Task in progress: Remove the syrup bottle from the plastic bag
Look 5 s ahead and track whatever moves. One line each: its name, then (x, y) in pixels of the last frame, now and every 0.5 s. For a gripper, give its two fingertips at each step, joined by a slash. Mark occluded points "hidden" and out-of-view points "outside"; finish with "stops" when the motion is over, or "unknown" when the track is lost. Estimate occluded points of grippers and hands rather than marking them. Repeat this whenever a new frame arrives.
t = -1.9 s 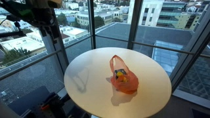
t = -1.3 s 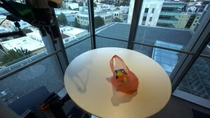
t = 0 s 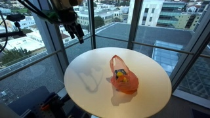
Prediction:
gripper: (82, 43)/(74, 39) (92, 47)/(85, 42) (98, 50)/(91, 45) (98, 50)/(91, 45) (103, 47)/(97, 41) (113, 51)/(108, 45) (121, 61)/(115, 54) (125, 68)/(119, 61) (126, 68)/(120, 61) (125, 72)/(119, 65) (125, 78)/(119, 70)

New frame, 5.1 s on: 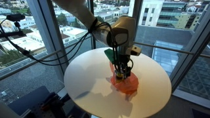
dark syrup bottle with yellow cap: (119, 79) (119, 79) (120, 76) (121, 71) (117, 63) (109, 59) (107, 65) (106, 70) (105, 75) (106, 77) (107, 78)
gripper: (125, 79)/(119, 71) (123, 81)/(118, 73) (122, 80)/(119, 76) (123, 71)/(120, 67) (120, 60)/(116, 57) (110, 56)/(106, 54) (102, 61)/(99, 59) (104, 69)/(100, 67) (108, 73)/(104, 71) (110, 75)/(104, 72) (109, 71)/(101, 66)

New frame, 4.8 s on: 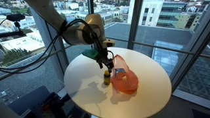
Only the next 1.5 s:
gripper: (110, 73)/(102, 69) (105, 69)/(98, 63) (103, 63)/(95, 58) (104, 57)/(94, 52)

